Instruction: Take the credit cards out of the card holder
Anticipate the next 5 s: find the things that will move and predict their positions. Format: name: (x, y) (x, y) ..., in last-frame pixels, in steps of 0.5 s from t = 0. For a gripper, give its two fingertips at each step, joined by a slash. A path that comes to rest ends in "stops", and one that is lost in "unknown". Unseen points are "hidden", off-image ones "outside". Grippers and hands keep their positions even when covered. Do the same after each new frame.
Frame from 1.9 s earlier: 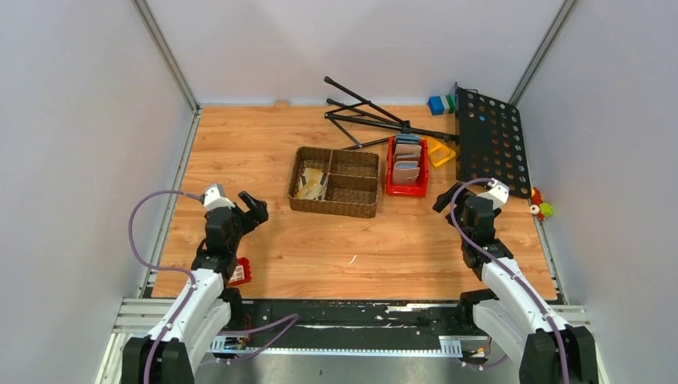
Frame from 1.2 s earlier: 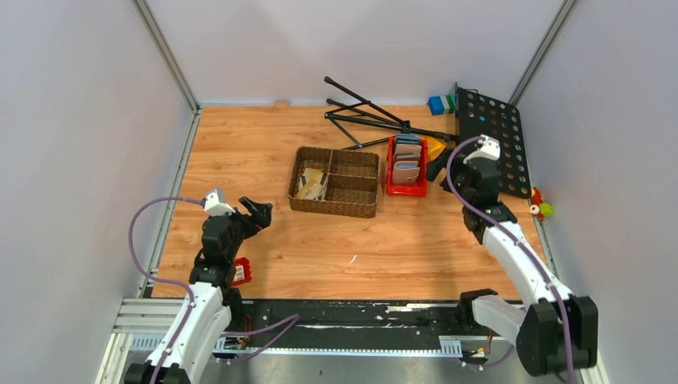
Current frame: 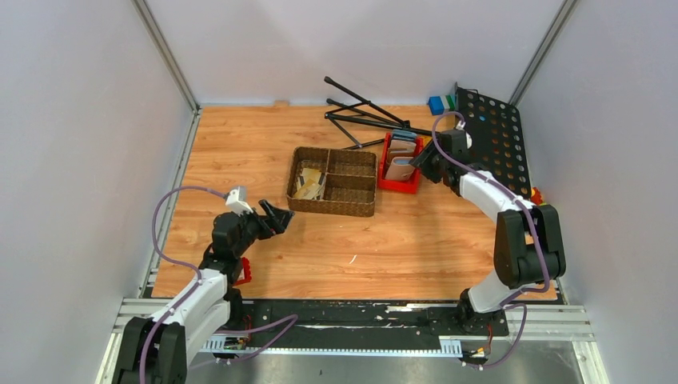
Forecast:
pink card holder: (399, 169) (397, 170) (397, 167) (407, 172) (405, 230) (389, 233) (389, 233) (387, 233) stops
brown wicker basket: (333, 181) (333, 181) (333, 181) (333, 181) (333, 181) (333, 181) (332, 182) (323, 183) (314, 184) (305, 185) (299, 182)
robot's left gripper: (273, 217)/(292, 212) (275, 216)/(294, 211) (275, 216)/(294, 212) (284, 215)/(302, 214) (297, 215)/(316, 217) (314, 216)/(332, 221) (309, 187)/(327, 188) (302, 193)/(312, 194) (302, 181)/(319, 184) (336, 240)/(343, 244) (330, 230)/(336, 232)
robot's right gripper: (412, 162)/(421, 169) (403, 165)/(412, 172) (403, 164)/(404, 164) (415, 162)/(416, 163) (397, 208)/(416, 210) (397, 222)/(417, 224) (403, 217)/(422, 220) (403, 217)/(422, 221) (398, 227)/(418, 231) (390, 239)/(405, 241) (378, 249)/(393, 248)

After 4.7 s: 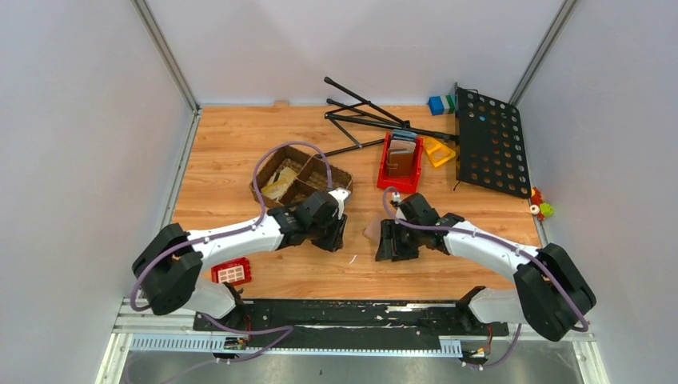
pink card holder: (382, 233) (383, 234) (382, 235) (379, 238) (375, 241) stops
brown wicker basket: (302, 186) (297, 179) (293, 174) stops
robot's left gripper: (335, 242)/(341, 245) (334, 217)/(339, 219) (336, 250)/(343, 253) (320, 242)/(341, 246) (332, 247)/(348, 249) (347, 250)/(360, 250) (359, 249)/(368, 248) (367, 246)/(367, 246) (369, 248)/(369, 248) (365, 243)/(365, 243) (361, 245)/(361, 245)
robot's right gripper: (377, 257)/(391, 257) (386, 231)/(401, 232) (385, 230)/(397, 232) (378, 247)/(398, 246) (378, 243)/(396, 241) (383, 245)/(389, 245) (379, 245)/(383, 245) (378, 247)/(389, 248) (377, 243)/(393, 244) (389, 242)/(403, 242) (397, 241)/(411, 241)

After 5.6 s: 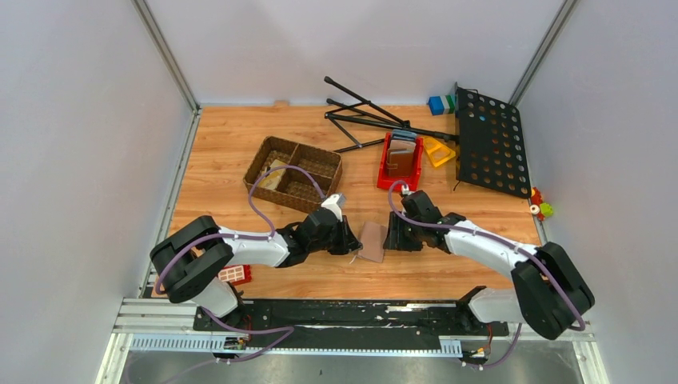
pink card holder: (372, 242) (368, 242) (367, 243) (365, 242) (363, 240) (361, 239) (358, 240) (357, 242) (356, 242) (355, 245) (356, 254)
robot's left gripper: (362, 245)/(362, 245) (343, 248)/(355, 250) (352, 240)/(374, 247) (355, 241)/(371, 246) (348, 250)/(352, 250) (346, 252)/(346, 252) (345, 254)/(345, 254) (343, 254)/(343, 254) (338, 242)/(351, 242) (346, 242)/(346, 242) (348, 254)/(348, 254)
robot's right gripper: (385, 246)/(396, 247) (386, 240)/(387, 240) (382, 243)/(383, 243) (381, 240)/(382, 240) (383, 240)/(384, 239) (376, 245)/(399, 249) (370, 242)/(389, 248) (376, 243)/(381, 246) (378, 247)/(380, 247) (372, 239)/(374, 240) (371, 244)/(376, 246)

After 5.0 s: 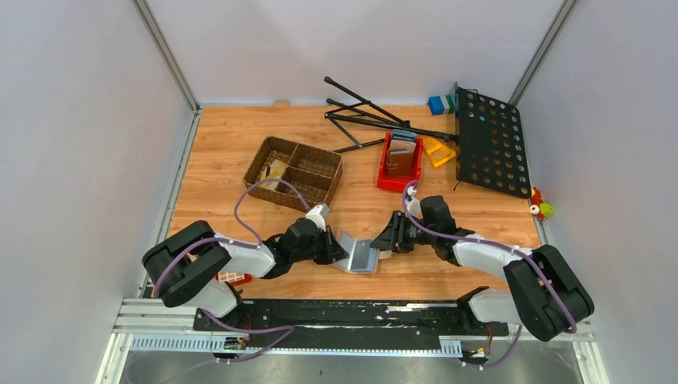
robot's right gripper: (371, 243)/(376, 245) (369, 248)/(376, 251) (361, 249)/(373, 255) (364, 253)/(370, 256) (365, 254)/(366, 254) (358, 249)/(361, 250) (355, 250)/(368, 253) (352, 252)/(364, 255) (350, 251)/(365, 255) (349, 251)/(365, 257) (344, 251)/(361, 256)

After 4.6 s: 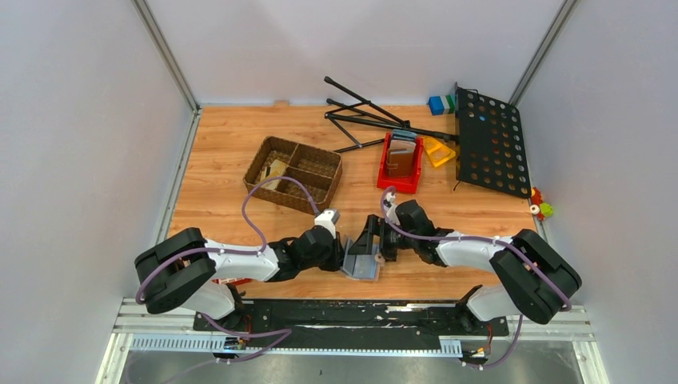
pink card holder: (360, 261) (357, 261) (352, 259) (348, 260) (347, 261) (347, 262) (347, 261) (350, 259) (354, 250) (359, 242) (360, 239)
robot's left gripper: (350, 260)/(350, 260) (348, 260)/(348, 260) (346, 259)/(346, 259) (340, 259)/(340, 259) (329, 249)/(348, 251) (329, 249)/(338, 250) (334, 258)/(334, 258) (333, 255)/(333, 255) (337, 245)/(337, 245) (344, 239)/(344, 239) (346, 235)/(346, 235)
robot's right gripper: (348, 251)/(365, 257) (344, 251)/(360, 256) (348, 251)/(356, 253) (354, 254)/(356, 254) (356, 256)/(359, 256) (357, 256)/(360, 256) (357, 256)/(360, 257) (368, 244)/(375, 244) (352, 247)/(357, 247) stops

